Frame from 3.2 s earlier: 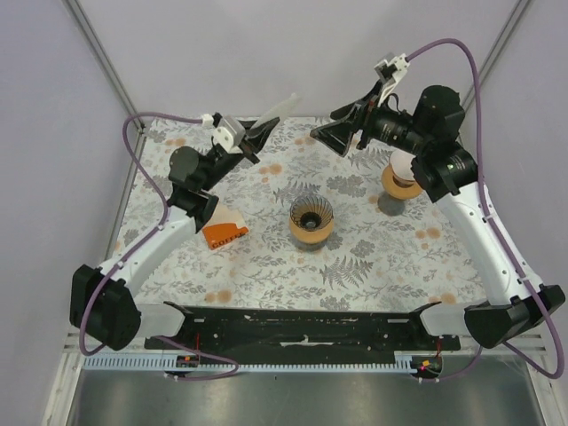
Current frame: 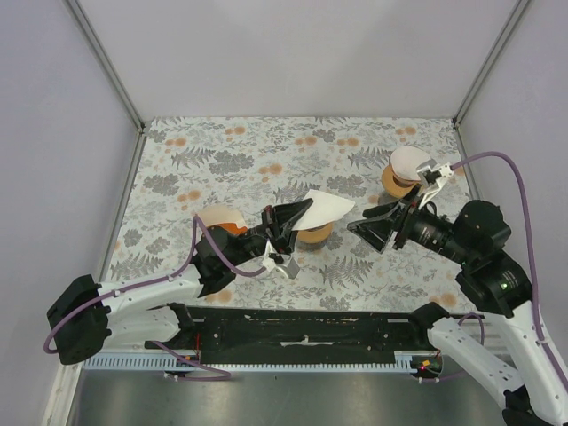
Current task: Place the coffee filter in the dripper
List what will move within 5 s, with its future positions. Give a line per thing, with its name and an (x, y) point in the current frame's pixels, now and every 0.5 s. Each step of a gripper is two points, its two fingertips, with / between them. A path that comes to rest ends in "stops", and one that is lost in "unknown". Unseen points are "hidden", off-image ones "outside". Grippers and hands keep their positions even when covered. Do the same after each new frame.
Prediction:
left gripper: (312, 199)/(312, 202) (313, 199)/(313, 203) (314, 200)/(314, 204) (314, 201)/(314, 204) (315, 201)/(315, 205) (315, 202)/(315, 205) (316, 202)/(316, 206) (317, 203)/(316, 206) (317, 204)/(315, 208) (317, 206)/(314, 213) (317, 210)/(313, 221)
right gripper: (364, 212)/(348, 227) (361, 213)/(345, 227) (359, 214)/(343, 227) (356, 215)/(340, 227) (353, 215)/(337, 227) (351, 217)/(338, 228) (350, 220)/(340, 229) (348, 220)/(340, 228) (343, 216)/(338, 222) (338, 213)/(335, 218) (334, 212)/(332, 216)

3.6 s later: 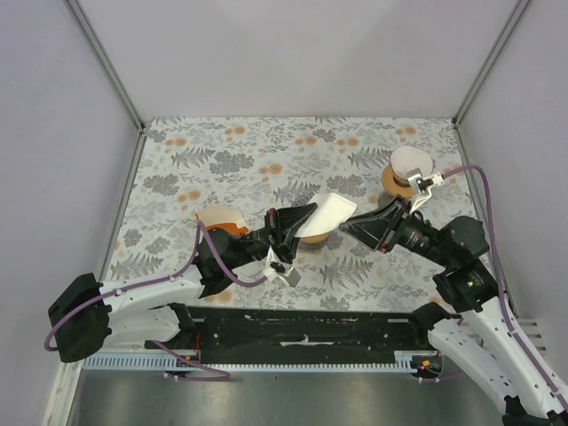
white paper coffee filter: (326, 214) (324, 213) (322, 214) (322, 214) (320, 214) (318, 214) (328, 210) (345, 204) (354, 201) hidden hidden
left gripper: (317, 203)/(316, 207) (317, 204)/(315, 209) (317, 207)/(314, 214) (317, 210)/(313, 221) (314, 211)/(311, 223) (312, 211)/(310, 225) (313, 208)/(313, 224) (318, 203)/(321, 221) (339, 203)/(333, 215) (360, 190)/(355, 203) (366, 194)/(360, 202)
right gripper: (347, 220)/(340, 227) (342, 215)/(337, 221) (337, 212)/(335, 218) (334, 211)/(332, 216) (331, 209)/(330, 213) (327, 209)/(326, 212) (338, 205)/(337, 209) (354, 200)/(353, 203) (361, 199)/(360, 202) stops

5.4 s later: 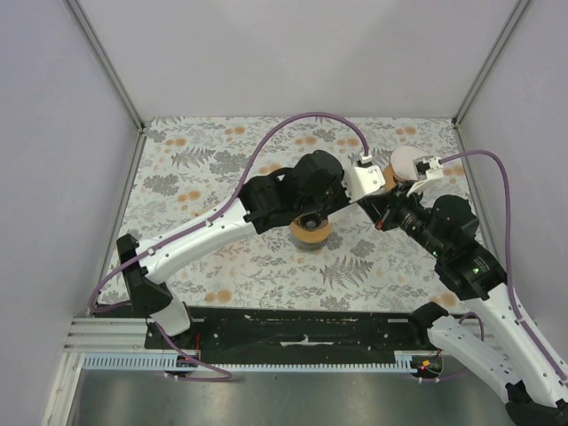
white paper coffee filter: hidden hidden (353, 161) (365, 163) (359, 156) (358, 156) (357, 156) (346, 165) (315, 190) (312, 195) (312, 197)
left gripper: (366, 192)/(360, 201) (366, 184)/(362, 194) (366, 175)/(365, 186) (369, 173)/(369, 184) (367, 169)/(367, 179) (367, 168)/(367, 179) (367, 167)/(367, 178) (354, 171)/(352, 181) (315, 183)/(307, 193) (310, 188)/(302, 198) (308, 192)/(299, 204)
right gripper: (359, 197)/(358, 201) (356, 192)/(355, 198) (360, 187)/(359, 194) (371, 187)/(369, 194) (364, 183)/(362, 190) (366, 181)/(364, 188) (367, 179)/(366, 186) (357, 181)/(356, 187) (322, 190)/(320, 195) (322, 195)/(319, 200) (324, 199)/(322, 205)

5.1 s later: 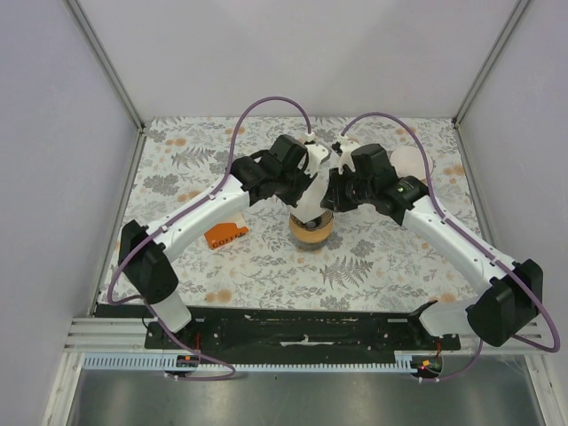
white paper coffee filter: (311, 197) (314, 204) (312, 207) (309, 207) (304, 209) (303, 210) (303, 205) (304, 207) (306, 210) (302, 210) (301, 212)
left gripper: (308, 193)/(299, 204) (309, 195)/(300, 206) (303, 201)/(296, 210) (300, 202)/(293, 211) (300, 201)/(293, 210) (300, 201)/(294, 210) (302, 200)/(296, 209) (297, 191)/(293, 199) (291, 186)/(288, 193) (282, 192)/(279, 200) (279, 188)/(276, 196)
right gripper: (324, 200)/(322, 205) (328, 201)/(326, 206) (330, 200)/(328, 206) (327, 199)/(325, 204) (316, 199)/(314, 203) (308, 206)/(312, 215) (308, 206)/(312, 219) (306, 207)/(311, 221) (304, 209)/(310, 223) (295, 213)/(303, 227) (293, 216)/(301, 229)

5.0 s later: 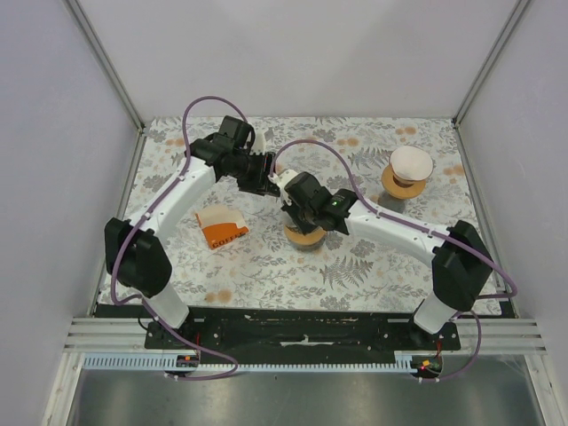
left gripper: (279, 188)/(276, 196) (280, 188)/(278, 196) (280, 208)/(280, 216) (280, 212)/(279, 218) (279, 214)/(279, 219) (279, 213)/(279, 219) (282, 211)/(281, 216) (283, 211)/(282, 216) stops
right gripper: (293, 216)/(301, 229) (294, 218)/(302, 231) (294, 218)/(302, 232) (296, 218)/(304, 231) (292, 218)/(303, 234) (293, 229)/(300, 244) (297, 220)/(293, 234) (294, 207)/(298, 225) (303, 207)/(309, 221) (307, 210)/(312, 224) (309, 212)/(313, 225)

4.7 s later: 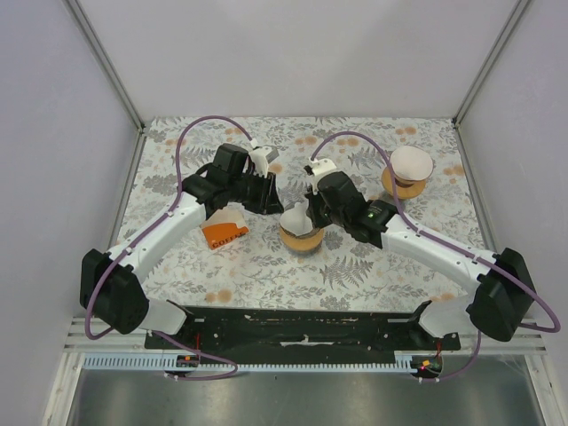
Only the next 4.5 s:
left gripper: (283, 208)/(282, 213) (290, 209)/(276, 217) (289, 211)/(277, 218) (291, 212)/(279, 219) (289, 211)/(278, 219) (298, 216)/(283, 224) (299, 212)/(287, 218) (295, 206)/(288, 211) (295, 205)/(288, 210) (289, 203)/(284, 208)

